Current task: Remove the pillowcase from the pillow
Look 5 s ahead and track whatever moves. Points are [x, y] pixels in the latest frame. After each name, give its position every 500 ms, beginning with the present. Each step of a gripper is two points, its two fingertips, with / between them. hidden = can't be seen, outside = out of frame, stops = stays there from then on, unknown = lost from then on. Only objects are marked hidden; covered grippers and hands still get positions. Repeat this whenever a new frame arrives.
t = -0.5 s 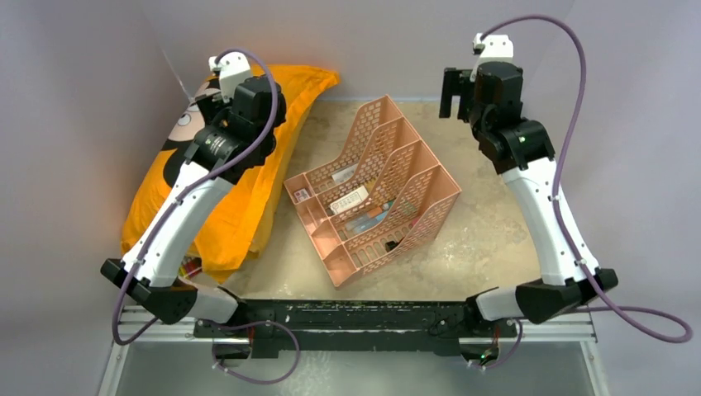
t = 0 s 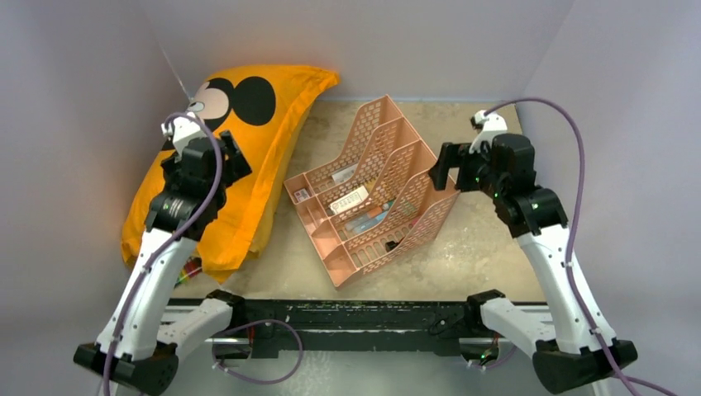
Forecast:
pink mesh file organizer: [372, 193] [383, 186] [394, 180] [404, 173] [415, 167] [425, 161] [436, 154] [446, 148] [457, 141] [467, 135] [478, 129]
robot's left gripper: [201, 175]/[237, 158] [254, 210]/[283, 202] [283, 224]/[309, 222] [291, 226]/[320, 227] [248, 202]/[283, 193] [221, 209]/[256, 195] [224, 210]/[258, 196] [236, 212]/[270, 200] stops
robot's right gripper: [429, 171]/[462, 167] [388, 205]/[421, 199] [458, 173]/[492, 182] [455, 134]/[490, 137] [348, 245]/[375, 230] [354, 230]/[385, 239] [387, 200]/[409, 221] [450, 177]/[471, 196] [422, 146]/[451, 159] [371, 158]/[399, 157] [398, 136]/[425, 138]

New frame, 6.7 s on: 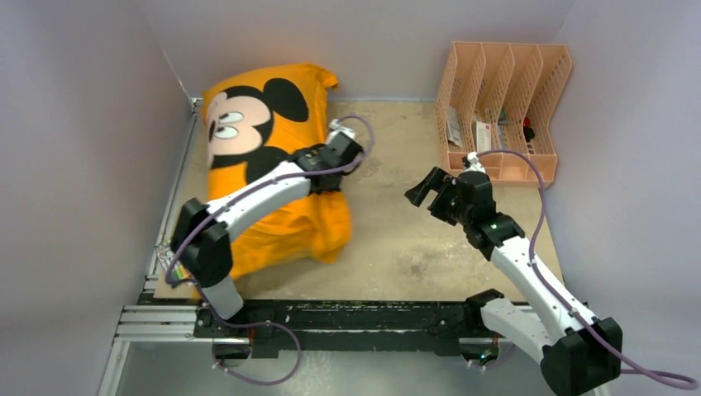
orange Mickey Mouse pillowcase: [272, 173] [321, 201] [321, 200] [322, 197] [330, 183] [342, 171] [371, 199] [384, 217] [368, 216] [342, 200] [345, 186]
robot's left gripper: [327, 183]/[328, 183] [373, 193]/[400, 206] [245, 157]/[275, 146] [243, 218]/[267, 202] [293, 199]/[305, 184] [325, 154]/[327, 153] [352, 174]/[354, 176] [375, 210]/[403, 225] [320, 243]/[344, 244] [322, 229]/[323, 229] [308, 172]/[309, 172]
robot's right gripper: [407, 193]/[430, 205] [430, 190]/[454, 204] [365, 201]/[389, 197] [372, 209]/[375, 209] [368, 204]/[369, 204] [358, 205]/[373, 203] [401, 195]/[429, 203] [428, 202]/[456, 217] [385, 196]/[396, 199] [369, 180]/[372, 180] [377, 211]/[393, 210]

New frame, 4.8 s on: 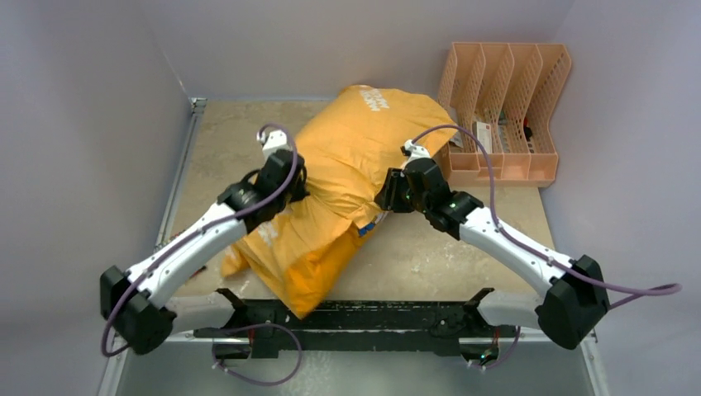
orange Mickey Mouse pillowcase: [342, 189] [350, 181] [346, 179] [346, 178] [348, 176] stops
robot's left gripper: [302, 184]/[302, 184] [295, 184]/[314, 180] [273, 164]/[300, 150] [247, 196]/[273, 179] [227, 219]/[252, 200] [270, 237]/[291, 224] [287, 229]/[288, 229] [282, 231]/[283, 230] [269, 220]/[288, 208] [290, 223]/[295, 220] [290, 225]/[291, 225]
robot's right gripper: [375, 200]/[385, 200] [373, 209]/[398, 211] [356, 181]/[382, 188] [348, 170]/[372, 164] [308, 231]/[318, 224] [325, 217]/[326, 217] [309, 216]/[326, 207] [323, 194]/[323, 194] [325, 204]/[325, 204] [321, 210]/[321, 210] [305, 225]/[315, 219]

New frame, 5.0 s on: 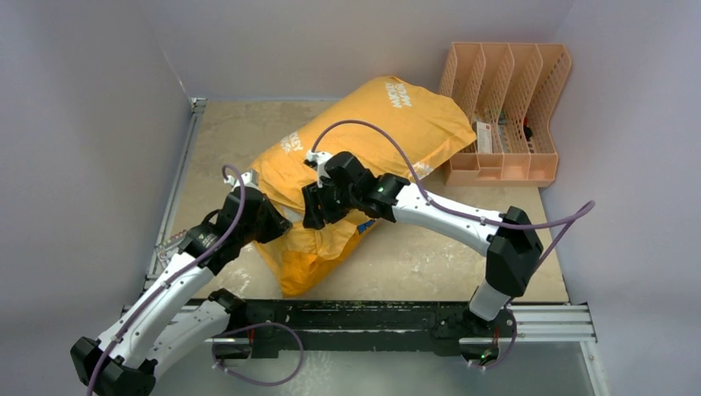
orange Mickey Mouse pillowcase: [352, 175] [354, 173] [360, 177] [362, 179] [361, 181] [360, 183] [361, 185] [365, 188] [366, 194] stops
white pillow: [352, 172] [352, 173] [359, 174] [361, 176] [359, 178] [358, 179] [357, 181] [362, 184] [365, 189] stops
robot's left gripper: [290, 225]/[291, 225] [275, 234]/[276, 233] [268, 244]/[286, 231] [300, 217]/[302, 216] [290, 224]/[291, 224] [286, 228]/[287, 228] [273, 234]/[275, 233] [261, 222]/[281, 209] [271, 223]/[273, 222] [267, 232]/[268, 231] [268, 230]/[282, 222]
robot's right gripper: [304, 225]/[316, 218] [348, 187]/[348, 187] [356, 212]/[356, 212] [352, 209]/[356, 207] [289, 196]/[307, 178] [304, 194]/[305, 193] [346, 161]/[346, 161] [353, 181]/[353, 181] stops

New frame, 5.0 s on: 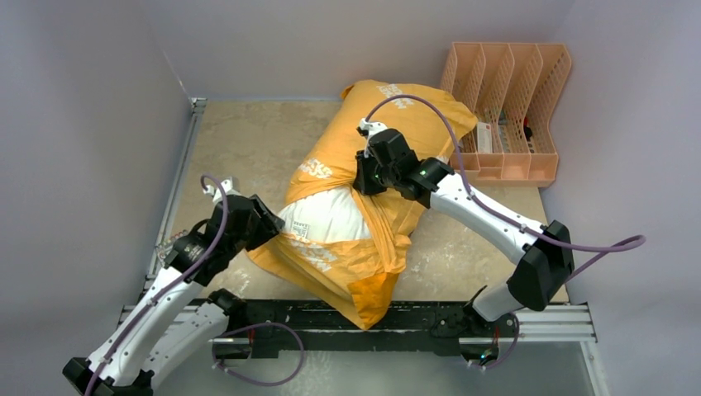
robot's left gripper: [269, 231]/[282, 222] [276, 235]/[277, 235] [276, 235]/[276, 234] [275, 224]/[276, 224] [274, 228]/[274, 228] [283, 239]/[283, 238] [283, 237]/[284, 236] [281, 236]/[281, 236] [281, 233]/[281, 233] [280, 240]/[280, 240] [281, 234]/[281, 234]
robot's right gripper: [355, 185]/[356, 185] [327, 183]/[343, 174] [287, 206]/[301, 190] [328, 149]/[328, 149] [340, 162]/[340, 162] [323, 173]/[339, 163] [293, 223]/[301, 204] [293, 214]/[303, 196] [307, 176]/[307, 176] [338, 127]/[338, 127] [304, 202]/[321, 189]

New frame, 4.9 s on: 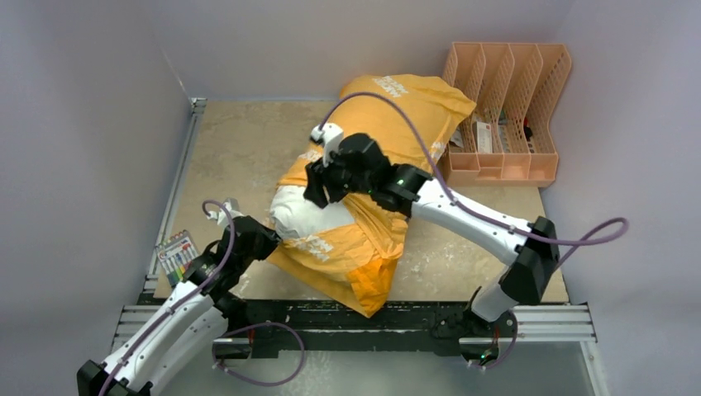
orange Mickey Mouse pillowcase: [368, 190] [370, 193] [374, 196] [374, 196] [370, 192] [339, 168] [340, 179] [341, 184] [340, 184] [342, 180] [348, 173]
white pillow: [365, 187] [369, 188] [374, 191] [374, 191] [369, 188] [340, 162] [340, 176] [341, 182] [340, 182] [342, 178] [348, 171]
robot's left gripper: [281, 234]/[282, 233] [268, 242]/[283, 228] [289, 236]/[304, 221] [288, 249]/[300, 233] [302, 234]/[303, 233] [276, 167]/[277, 167] [277, 203]/[279, 203] [281, 208]/[281, 208] [282, 212]/[283, 211] [277, 212]/[284, 208] [278, 221]/[293, 212]
robot's right gripper: [304, 194]/[318, 182] [359, 199]/[364, 197] [365, 215]/[365, 215] [361, 211]/[362, 212] [355, 209]/[358, 209] [323, 187]/[329, 185] [301, 216]/[315, 197] [288, 216]/[309, 194] [289, 225]/[315, 203] [302, 206]/[302, 206] [317, 188]/[317, 188]

